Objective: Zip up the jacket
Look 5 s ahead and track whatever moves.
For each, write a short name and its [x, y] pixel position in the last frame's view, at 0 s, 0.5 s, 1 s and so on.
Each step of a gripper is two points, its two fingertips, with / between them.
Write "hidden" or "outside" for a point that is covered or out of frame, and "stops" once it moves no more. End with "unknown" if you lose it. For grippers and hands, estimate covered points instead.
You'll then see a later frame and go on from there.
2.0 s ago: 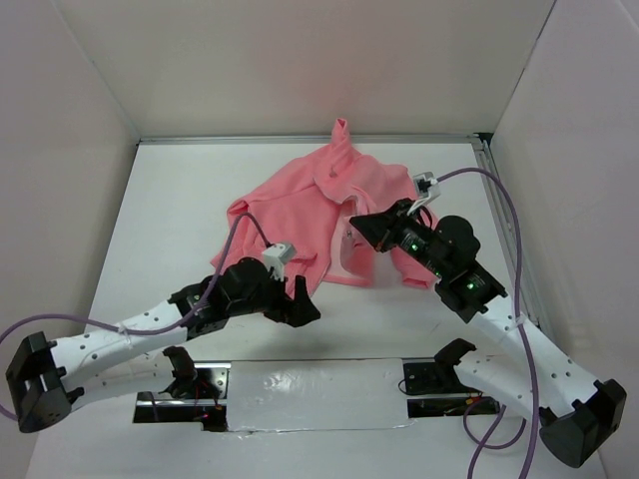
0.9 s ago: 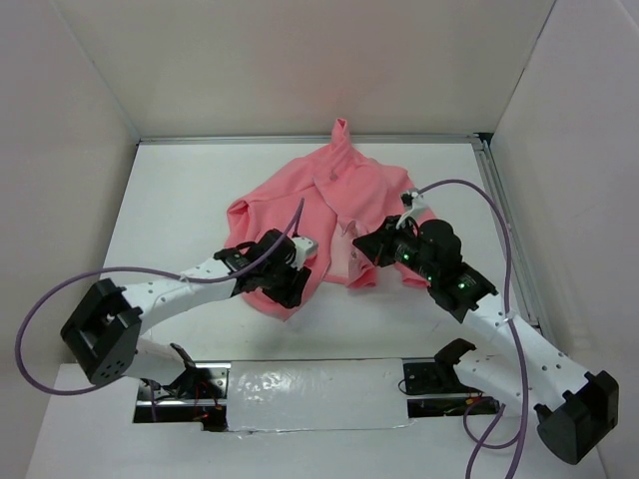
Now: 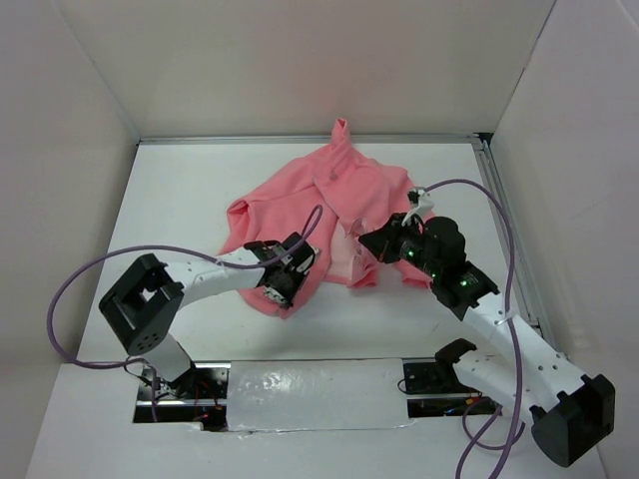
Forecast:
pink jacket: [326, 224] [334, 220] [338, 220] stops
robot's left gripper: [288, 305]/[288, 305] [314, 249]/[314, 249] [314, 253]/[314, 253] [327, 246]/[327, 246] [316, 310]/[324, 309] [310, 308]/[338, 315] [320, 310]/[329, 314] [330, 311]/[330, 311] [324, 246]/[324, 246] [336, 241]/[336, 241] [337, 240]/[337, 240]
robot's right gripper: [361, 237]/[361, 237] [354, 244]/[354, 244] [343, 255]/[343, 255] [347, 246]/[347, 246] [357, 246]/[357, 246] [360, 247]/[360, 247] [360, 247]/[360, 247] [363, 246]/[363, 246] [365, 251]/[365, 251] [352, 249]/[352, 249] [349, 242]/[349, 242]

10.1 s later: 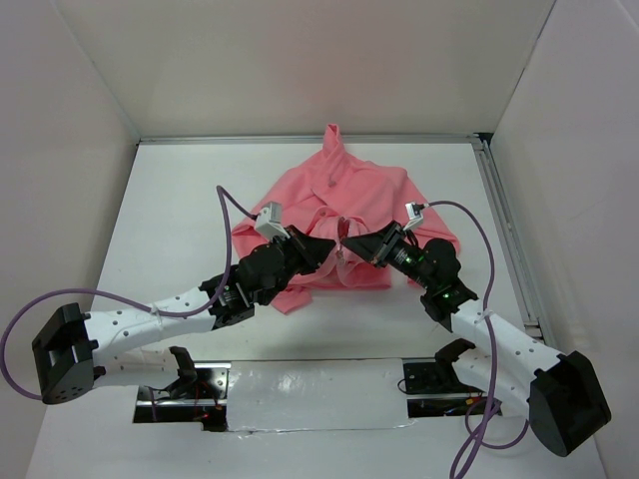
robot's left gripper: [333, 240]/[333, 240] [332, 240]/[332, 240] [331, 240]/[331, 240] [331, 239]/[331, 239] [331, 239]/[331, 239] [331, 240]/[331, 240] [330, 242]/[330, 242] [333, 244]/[333, 244] [337, 247]/[337, 247] [342, 254]/[342, 254] [340, 265]/[340, 265]

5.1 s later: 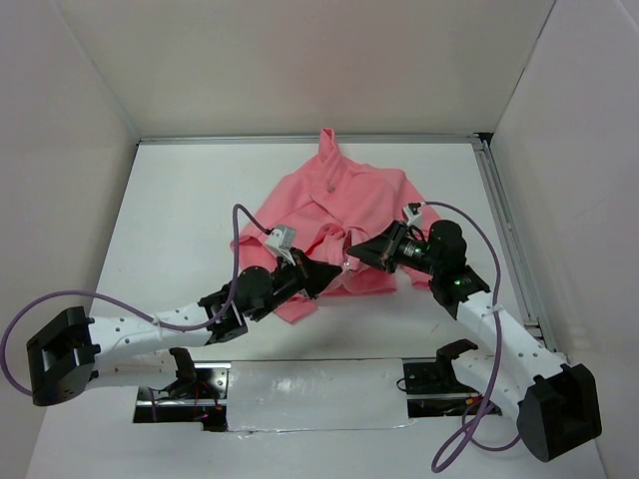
robot's right gripper: [349, 248]/[349, 248] [355, 246]/[360, 250] [361, 255]/[383, 260] [341, 301]/[360, 299] [341, 285]/[356, 286] [337, 287]/[354, 288] [339, 288]/[354, 292] [336, 293]/[350, 295] [343, 289]/[344, 290] [338, 288]/[338, 288] [343, 292]/[343, 292]

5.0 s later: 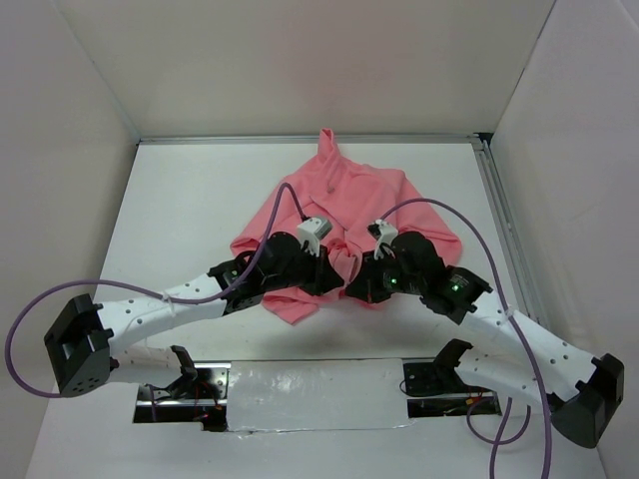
robot's left gripper: [342, 280]/[342, 280] [341, 286]/[341, 286] [344, 280]/[344, 280] [322, 280]/[344, 301] [311, 267]/[331, 297] [320, 258]/[338, 287] [329, 253]/[345, 282] [347, 277]/[347, 277] [342, 284]/[342, 284] [332, 283]/[332, 283] [315, 285]/[315, 285]
robot's right gripper: [347, 291]/[347, 291] [350, 295]/[350, 295] [356, 281]/[356, 281] [348, 292]/[348, 292] [348, 288]/[348, 288] [346, 287]/[346, 287] [347, 285]/[347, 285] [349, 285]/[349, 285] [352, 281]/[352, 281] [349, 261]/[349, 261] [365, 221]/[365, 221]

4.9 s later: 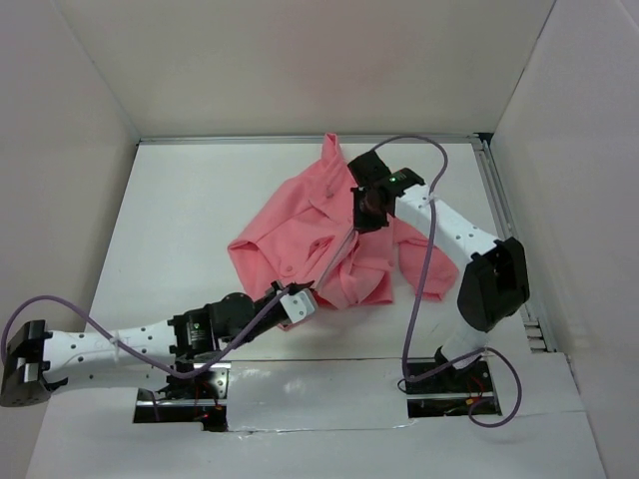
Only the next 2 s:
pink jacket: [336, 237] [344, 230] [351, 231] [352, 237] [352, 237]
robot's left gripper: [317, 286]/[317, 286] [312, 289]/[312, 289] [301, 286]/[304, 289] [267, 303]/[300, 316] [232, 309]/[266, 305]
robot's right gripper: [363, 230]/[363, 230] [398, 143]/[398, 143] [405, 125]/[408, 125] [448, 87]/[477, 103] [450, 167]/[479, 186]

